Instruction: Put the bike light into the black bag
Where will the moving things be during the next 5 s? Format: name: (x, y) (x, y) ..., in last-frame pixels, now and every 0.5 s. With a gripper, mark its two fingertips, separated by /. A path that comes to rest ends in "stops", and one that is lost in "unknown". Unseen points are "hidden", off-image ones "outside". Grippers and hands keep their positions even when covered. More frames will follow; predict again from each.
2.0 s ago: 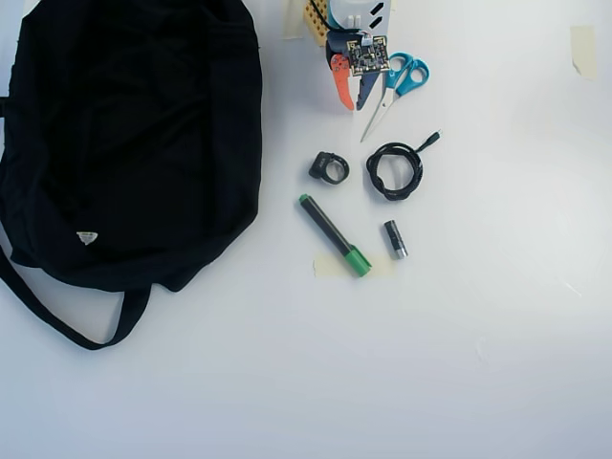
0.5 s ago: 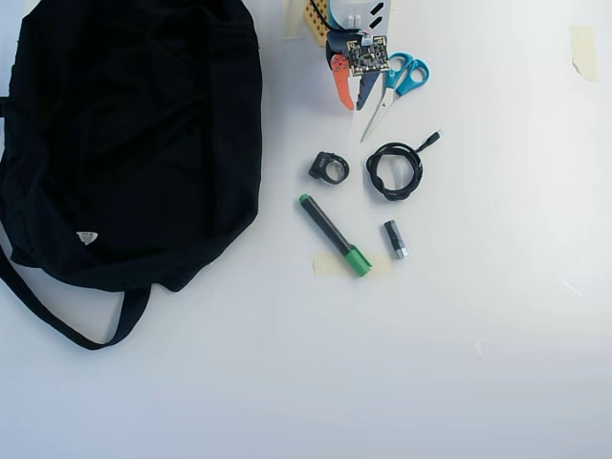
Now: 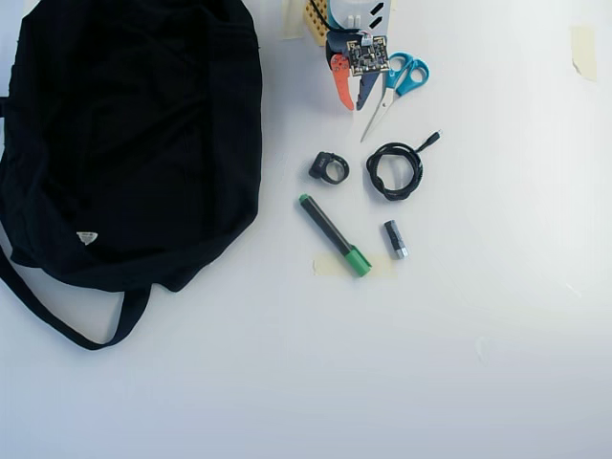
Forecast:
orange and blue gripper: (352, 109)/(359, 109) (352, 112)/(359, 112) (361, 142)/(368, 142) (382, 158)/(390, 159) (398, 205)/(407, 206) (391, 256)/(401, 258) (391, 257)/(402, 259) (380, 244)/(390, 246) (374, 204)/(383, 205) (371, 151)/(379, 152) (370, 138)/(377, 139)

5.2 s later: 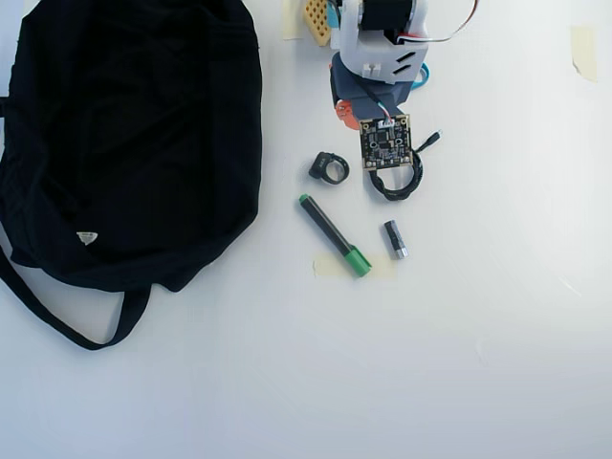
orange and blue gripper: (369, 133)/(377, 134) (369, 133)/(377, 134) (357, 119)/(364, 120) (320, 117)/(328, 116) (320, 131)/(326, 127) (318, 156)/(335, 133) (309, 179)/(343, 139) (313, 191)/(351, 147) (314, 195)/(351, 153) (310, 197)/(346, 157) (309, 201)/(344, 160)

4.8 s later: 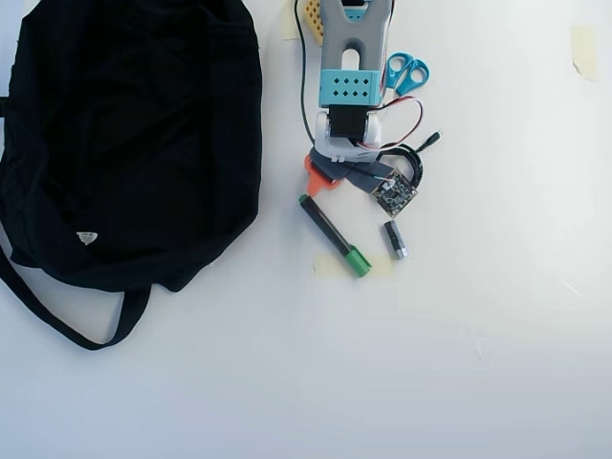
black bike light with ring strap: hidden hidden hidden hidden hidden hidden hidden (285, 186) (220, 167) (154, 126) (131, 106)
orange and blue gripper: (310, 198)/(345, 158) (307, 205)/(341, 164) (312, 198)/(339, 164) (328, 177)/(339, 164) (330, 169)/(338, 160) (330, 164)/(338, 155) (305, 169)/(315, 164) (274, 177)/(285, 177) (202, 160)/(207, 167) (150, 124)/(149, 128) (171, 132)/(174, 137)

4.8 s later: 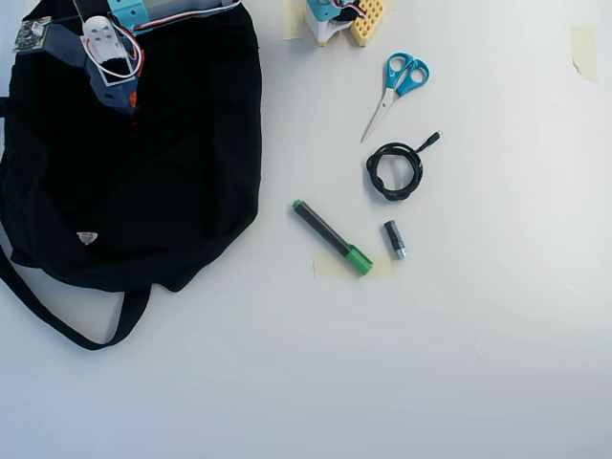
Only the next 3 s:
orange and blue gripper: (135, 116)/(131, 120) (226, 155)/(240, 162) (300, 160)/(313, 166) (337, 126)/(346, 130) (346, 109)/(355, 112) stops

